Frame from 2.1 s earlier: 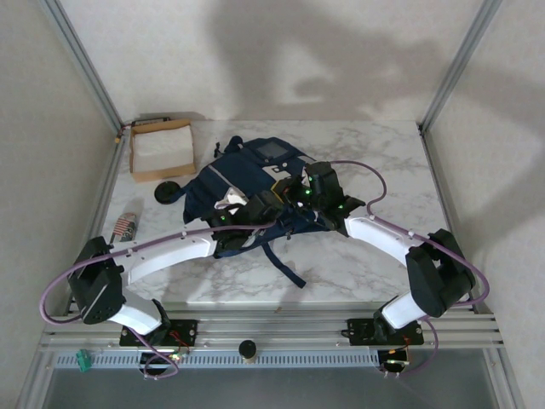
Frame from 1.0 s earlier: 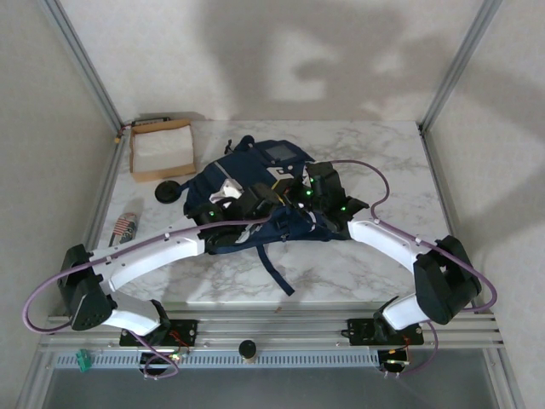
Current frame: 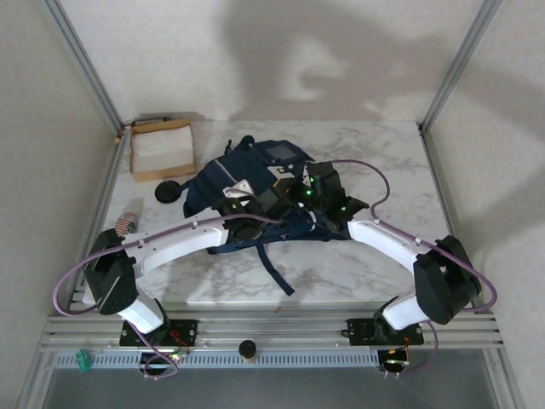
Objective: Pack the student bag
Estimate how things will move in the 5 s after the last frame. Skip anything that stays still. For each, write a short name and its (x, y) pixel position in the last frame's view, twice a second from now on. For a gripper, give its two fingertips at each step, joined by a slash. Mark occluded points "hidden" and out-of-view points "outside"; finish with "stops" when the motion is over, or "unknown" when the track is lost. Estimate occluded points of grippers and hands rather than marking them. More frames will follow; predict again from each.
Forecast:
navy blue backpack: (254, 194) (260, 195) (273, 196) (285, 196) (292, 195) (294, 195) (293, 193) (297, 195) (301, 198) (313, 199) (313, 199)
robot's left gripper: (255, 215)/(264, 209) (260, 212)/(260, 212) (263, 216)/(263, 216) (262, 210)/(262, 210) (252, 204)/(252, 204) (256, 206)/(256, 206) (256, 205)/(256, 205) (253, 204)/(253, 204) (242, 200)/(242, 200) (267, 198)/(270, 198) (261, 176)/(275, 174)
robot's right gripper: (273, 188)/(274, 188) (278, 188)/(279, 188) (297, 191)/(298, 191) (305, 191)/(306, 191) (310, 186)/(313, 189) (281, 203)/(292, 213) (274, 200)/(279, 209) (277, 200)/(277, 200) (319, 204)/(319, 205) (337, 201)/(338, 201) (324, 193)/(330, 203)

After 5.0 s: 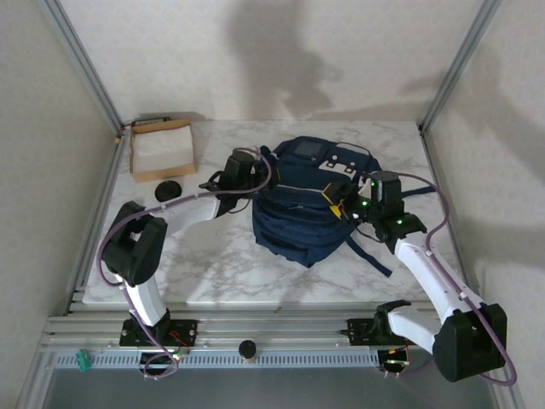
navy blue backpack: (313, 199) (315, 199) (317, 200) (319, 201) (320, 203) (322, 202) (323, 203) (324, 204) (325, 204) stops
robot's left gripper: (262, 177)/(276, 174) (272, 186)/(283, 184) (275, 188)/(287, 187) (286, 212)/(299, 216) (297, 204)/(312, 210) (305, 205)/(314, 209) (313, 208)/(313, 208) (298, 210)/(298, 210) (257, 195)/(257, 195) (255, 193)/(258, 193) (210, 185)/(225, 180)
robot's right gripper: (323, 192)/(329, 203) (312, 190)/(319, 203) (320, 192)/(321, 195) (325, 190)/(325, 192) (326, 186)/(326, 190) (327, 184)/(328, 187) (331, 184)/(331, 186) (334, 187)/(334, 190) (346, 182)/(347, 185) (347, 184)/(349, 193) (367, 182)/(388, 200)

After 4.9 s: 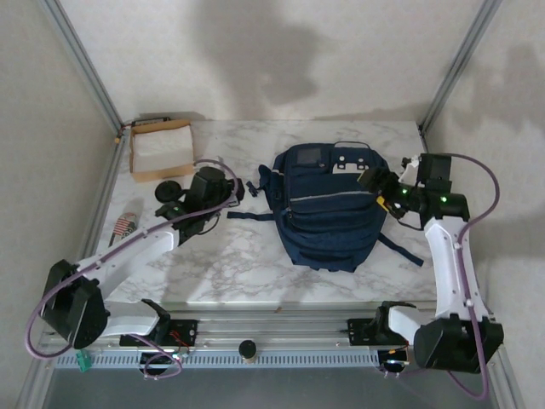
flag-patterned pencil case: (123, 233) hidden hidden (126, 239) hidden hidden hidden hidden hidden (136, 210) (245, 193)
robot's left gripper: (225, 186)/(238, 183) (128, 212)/(152, 190) (105, 241)/(125, 217) (119, 242)/(140, 218) (117, 252)/(138, 229) (124, 253)/(144, 230) (122, 252)/(140, 228) (124, 246)/(137, 229) (126, 244)/(137, 229) (148, 229)/(162, 216) (239, 213)/(258, 213)
robot's right gripper: (361, 181)/(378, 199) (316, 195)/(341, 202) (276, 202)/(299, 205) (275, 202)/(298, 204) (275, 203)/(297, 206) (274, 203)/(297, 207) (275, 203)/(298, 207) (275, 203)/(298, 207) (275, 203)/(298, 206) (279, 198)/(301, 203) (294, 183)/(311, 195)

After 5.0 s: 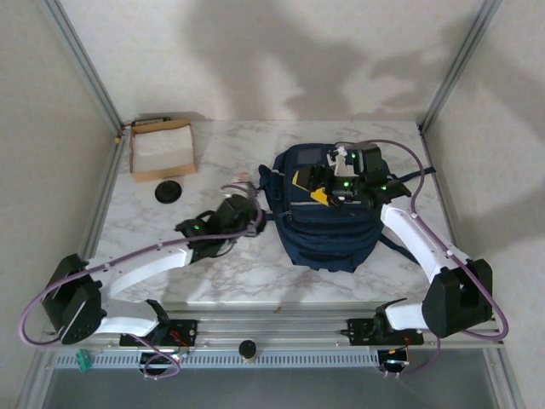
navy blue backpack: (328, 206) (328, 206) (328, 206) (328, 206) (328, 206) (328, 206) (330, 206) (338, 207) stops
flag-patterned pencil case: (245, 193) (299, 211) (327, 205) (355, 198) (385, 192) (390, 194) (390, 198) (369, 204) (345, 204) (342, 205) hidden
robot's left gripper: (241, 213)/(260, 213) (289, 228)/(307, 237) (304, 225)/(320, 235) (307, 211)/(329, 230) (317, 198)/(334, 225) (321, 186)/(333, 206) (335, 198)/(336, 198) (351, 188)/(352, 189) stops
robot's right gripper: (294, 182)/(311, 195) (301, 187)/(314, 201) (312, 194)/(317, 202) (345, 181)/(349, 187) (402, 172)/(405, 180) (408, 173)/(411, 182) (414, 181)/(418, 190) (380, 184)/(382, 193) (358, 183)/(365, 201) (358, 196)/(365, 207) (360, 190)/(363, 196)

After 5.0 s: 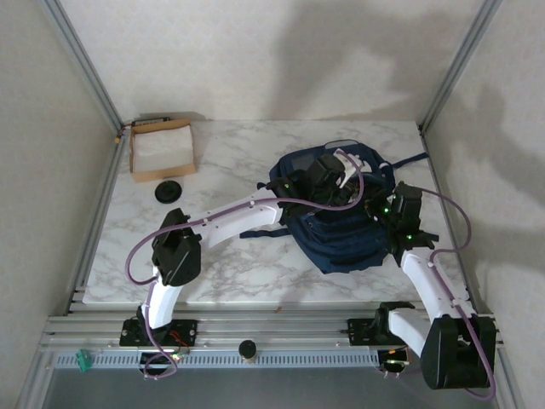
navy blue backpack: (339, 205) (340, 207) (350, 217) (336, 208) (316, 194) (304, 185) stops
robot's left gripper: (350, 186)/(351, 186) (348, 184)/(348, 184) (362, 190)/(363, 190) (334, 171)/(335, 172) (306, 155)/(307, 155) (307, 167)/(320, 168) (250, 168)/(264, 164) (237, 183)/(250, 176) (243, 181)/(256, 175) (232, 181)/(246, 174) (226, 183)/(240, 175)
robot's right gripper: (360, 190)/(363, 196) (355, 186)/(364, 203) (371, 197)/(384, 215) (336, 178)/(343, 188) (314, 165)/(322, 175) (336, 154)/(345, 162) (281, 194)/(297, 199) (280, 194)/(297, 199) (289, 197)/(307, 202) (270, 198)/(285, 204) (286, 202)/(292, 205)

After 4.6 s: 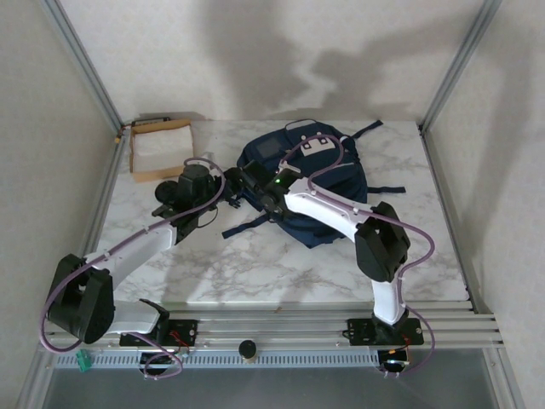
robot's left gripper: (227, 181)/(242, 173) (226, 183)/(240, 176) (229, 185)/(243, 177) (263, 202)/(275, 192) (275, 202)/(284, 194) (274, 200)/(284, 192) (287, 202)/(293, 193) (292, 203)/(297, 194) (295, 199)/(299, 190) (301, 199)/(305, 191) (301, 196)/(301, 196)
robot's right gripper: (273, 197)/(286, 203) (288, 204)/(293, 206) (287, 206)/(288, 207) (293, 211)/(294, 211) (303, 211)/(304, 212) (310, 209)/(310, 209) (310, 212)/(310, 212) (311, 212)/(312, 212) (310, 213)/(310, 213) (310, 213)/(310, 213) (316, 211)/(317, 211)

